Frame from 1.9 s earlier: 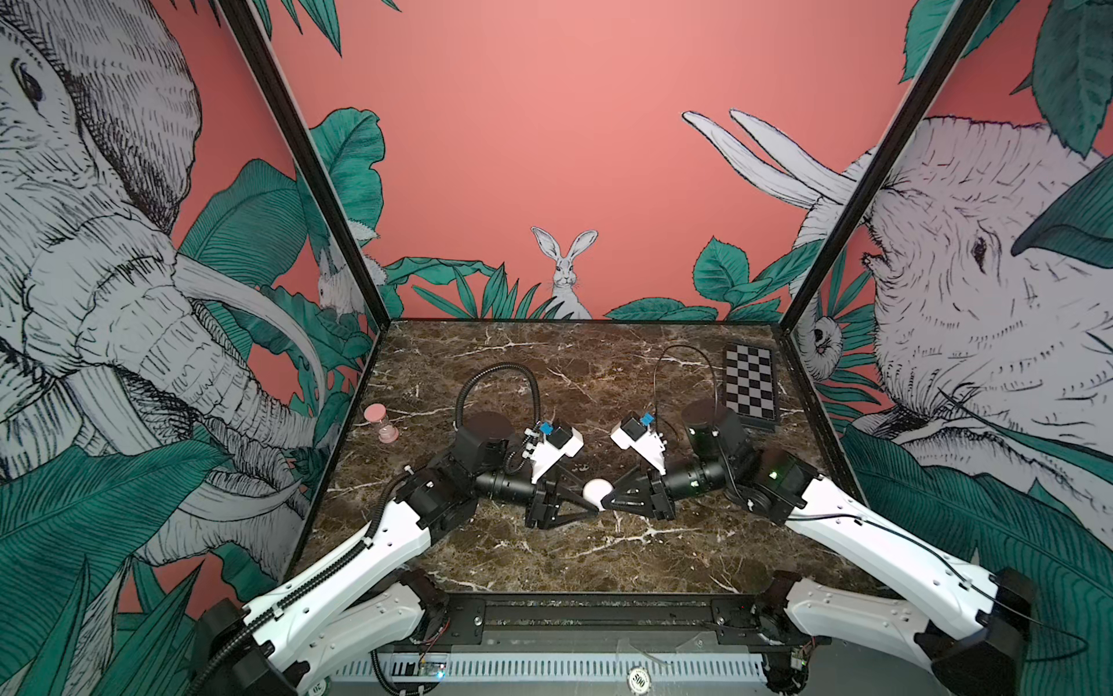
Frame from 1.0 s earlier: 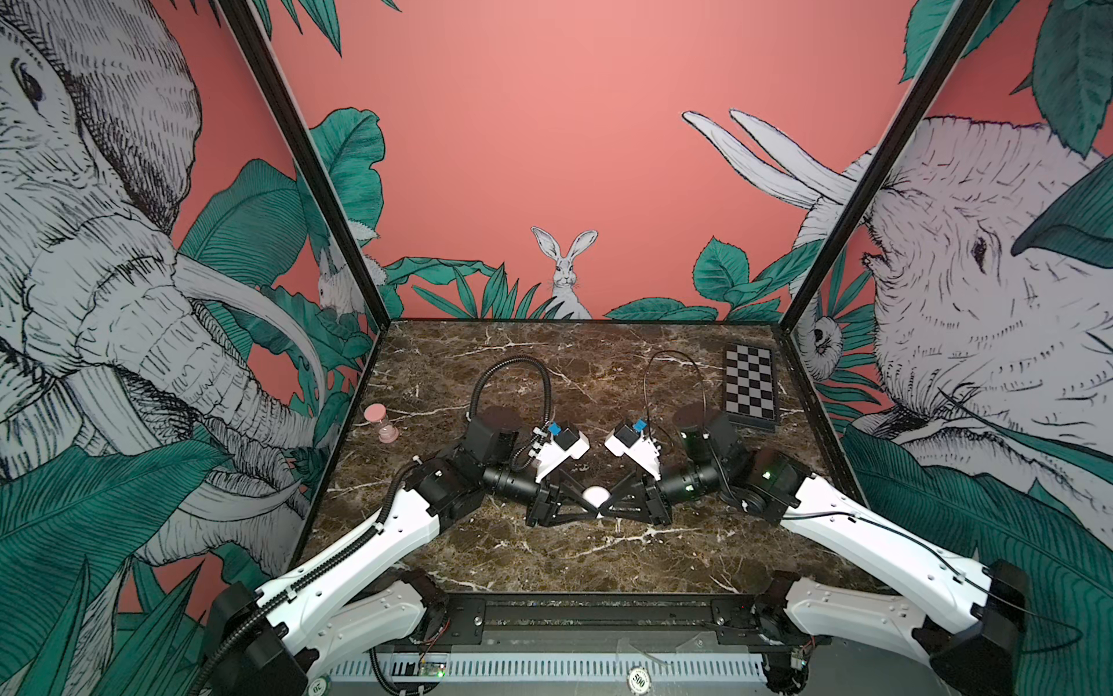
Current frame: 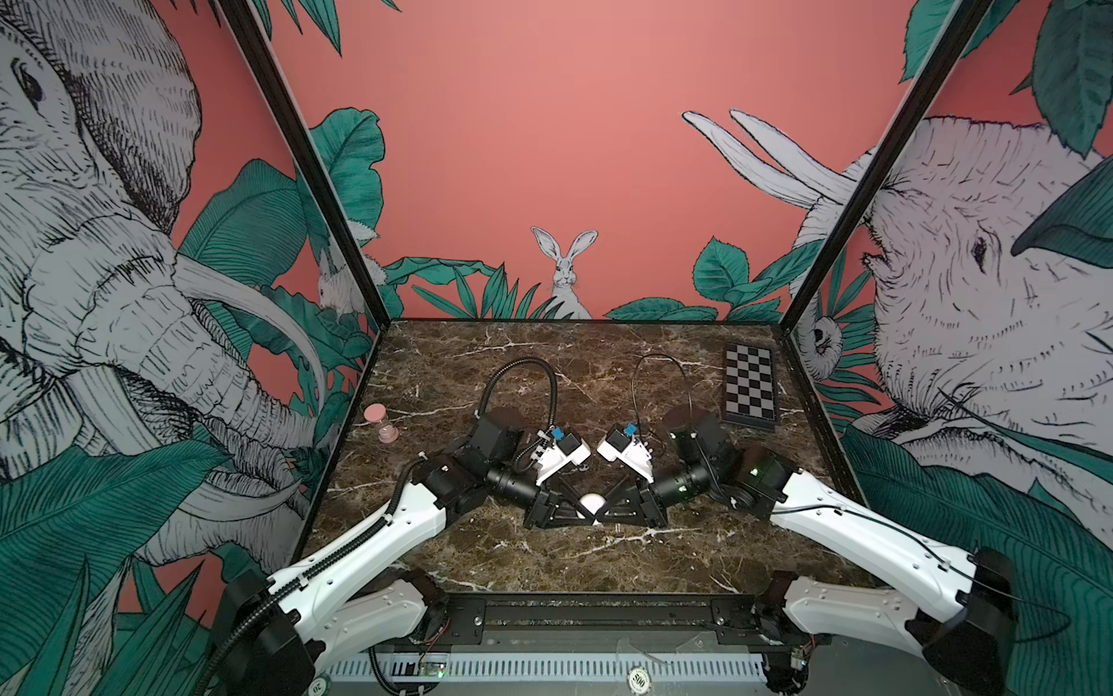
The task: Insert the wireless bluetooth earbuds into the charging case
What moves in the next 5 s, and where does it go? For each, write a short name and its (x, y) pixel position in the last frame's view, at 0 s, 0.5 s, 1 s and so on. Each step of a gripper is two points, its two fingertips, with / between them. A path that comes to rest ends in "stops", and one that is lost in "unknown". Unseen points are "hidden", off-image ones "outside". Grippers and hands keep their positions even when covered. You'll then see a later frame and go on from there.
robot's left gripper: (593, 515)/(594, 522) (582, 495)/(584, 505) (587, 486)/(589, 496) (586, 484)/(588, 495) (587, 488)/(589, 499) (589, 495)/(591, 506) (591, 501)/(592, 512) (590, 500)/(592, 511) (590, 509)/(591, 521) stops
robot's right gripper: (596, 518)/(598, 512) (600, 515)/(608, 482) (609, 518)/(624, 467) (599, 508)/(620, 453) (598, 502)/(623, 448) (595, 503)/(619, 449) (594, 503)/(618, 449) (596, 498)/(622, 445) (612, 480)/(646, 431) (658, 422)/(706, 412) (643, 461)/(675, 462)

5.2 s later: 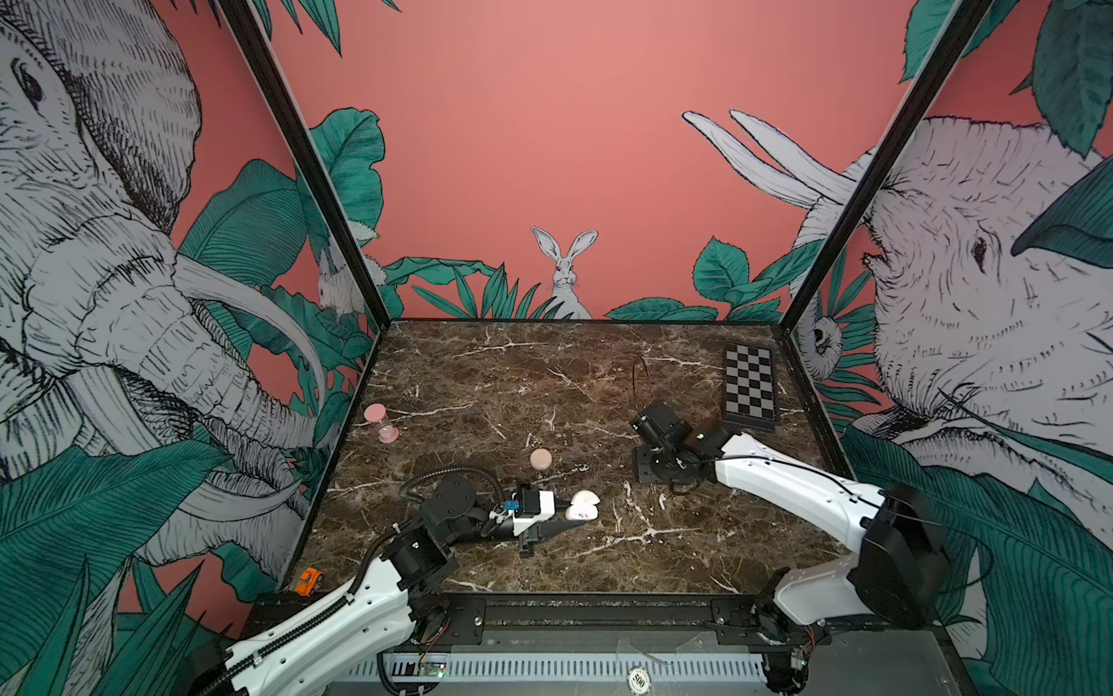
robot's right gripper: (636, 470)/(665, 470) (623, 474)/(647, 476) (619, 482)/(637, 482) stops

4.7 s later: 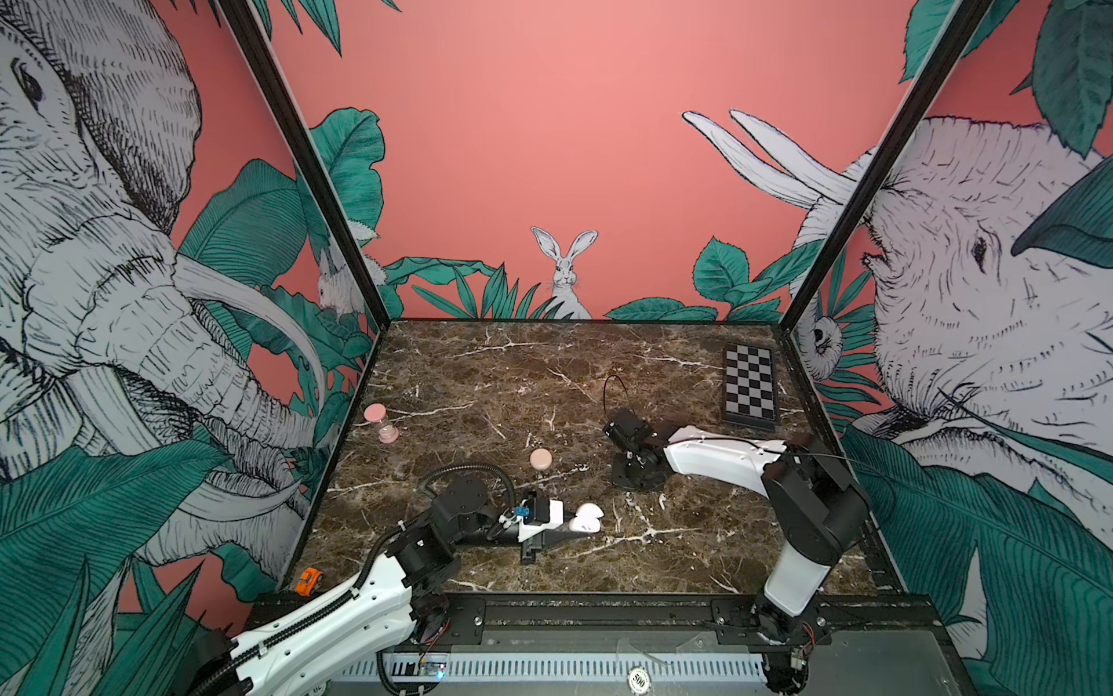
white charging case: (586, 519) (588, 520) (588, 520) (588, 520) (589, 501) (582, 489) (579, 486) (583, 484) (597, 474) (608, 463) (612, 460)
robot's left gripper: (587, 522)/(587, 535) (587, 522)/(587, 535) (587, 523)/(588, 536) (587, 523)/(588, 536) (591, 504)/(593, 516) (584, 494)/(589, 504) (579, 489)/(585, 497) (582, 491)/(588, 498) (597, 480)/(604, 487) (609, 468)/(615, 475) (615, 463)/(620, 470)
robot's right gripper: (624, 485)/(630, 486) (624, 484)/(630, 486) (624, 481)/(629, 482) (625, 481)/(630, 483) (626, 472)/(631, 473) (630, 460)/(635, 461) (631, 454)/(637, 454) (626, 448)/(631, 448) (622, 446)/(627, 446) (617, 443)/(622, 442) (613, 447)/(619, 446)

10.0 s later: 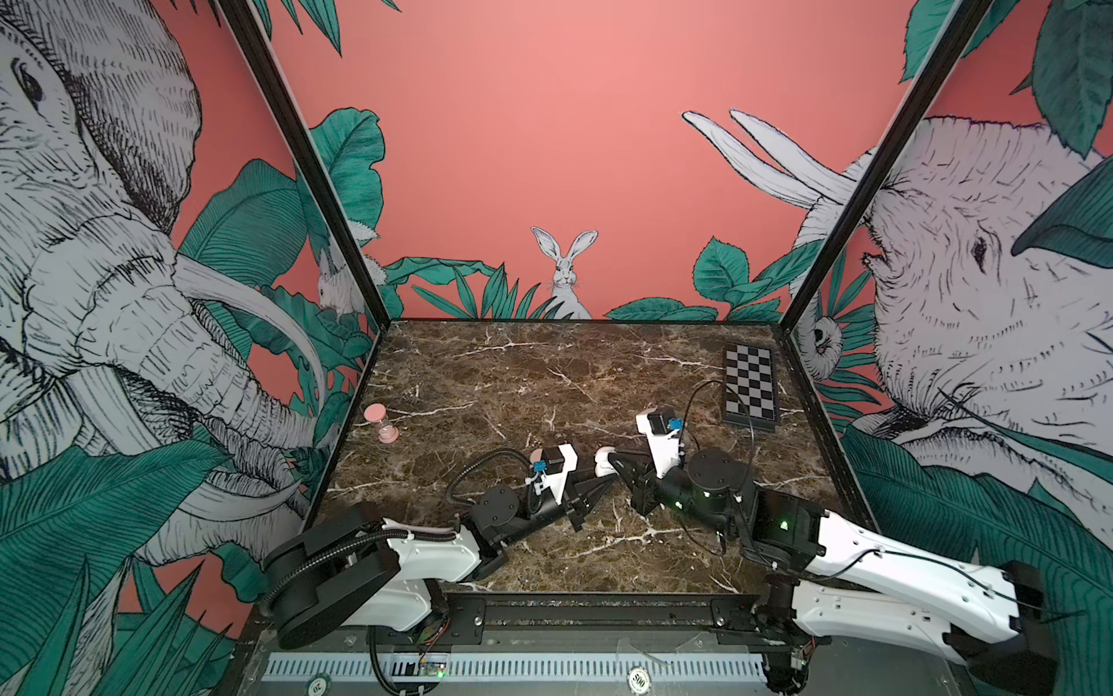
white charging case: (607, 463) (605, 463) (604, 463) (603, 464) (603, 465) (603, 466) (603, 468) (602, 470) (604, 475) (605, 480) (606, 488)
robot's left gripper: (610, 466)/(615, 474) (609, 466)/(615, 474) (607, 464)/(612, 473) (607, 466)/(613, 475) (606, 466)/(611, 475) (607, 469)/(612, 478) (607, 470)/(611, 480) (607, 474)/(611, 484) (607, 479)/(612, 489) (608, 485)/(612, 497) (609, 492)/(613, 504)

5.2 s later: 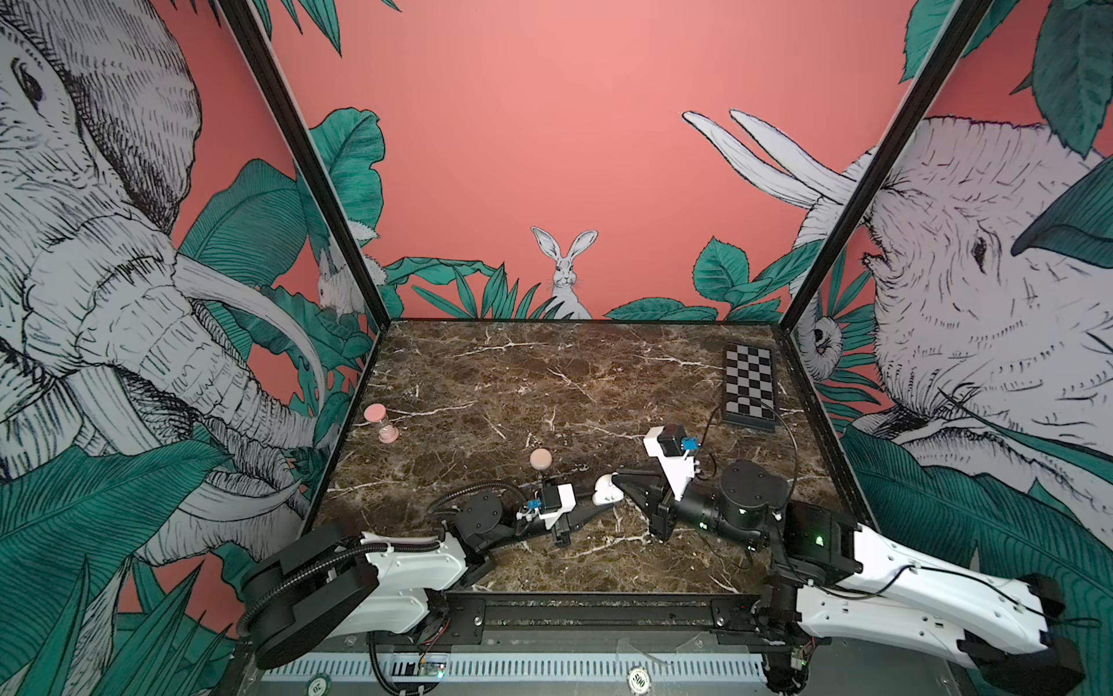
white charging case: (607, 491) (603, 484) (598, 473) (589, 478) (586, 506) (587, 513) stops
white earbud: hidden hidden (638, 632) (671, 691) (671, 691) hidden hidden hidden hidden hidden hidden
robot's left gripper: (609, 492)/(612, 504) (606, 485)/(609, 497) (602, 471)/(606, 482) (593, 481)/(598, 493) (589, 507)/(593, 519) (592, 512)/(596, 524) stops
robot's right gripper: (613, 479)/(615, 475) (610, 487)/(612, 484) (618, 478)/(621, 474) (652, 519)/(674, 516) (655, 633)/(683, 633) (650, 655)/(684, 662) (636, 682)/(670, 684) (661, 669)/(694, 671) (664, 686)/(692, 685) (666, 693)/(687, 693) (674, 693)/(688, 692)

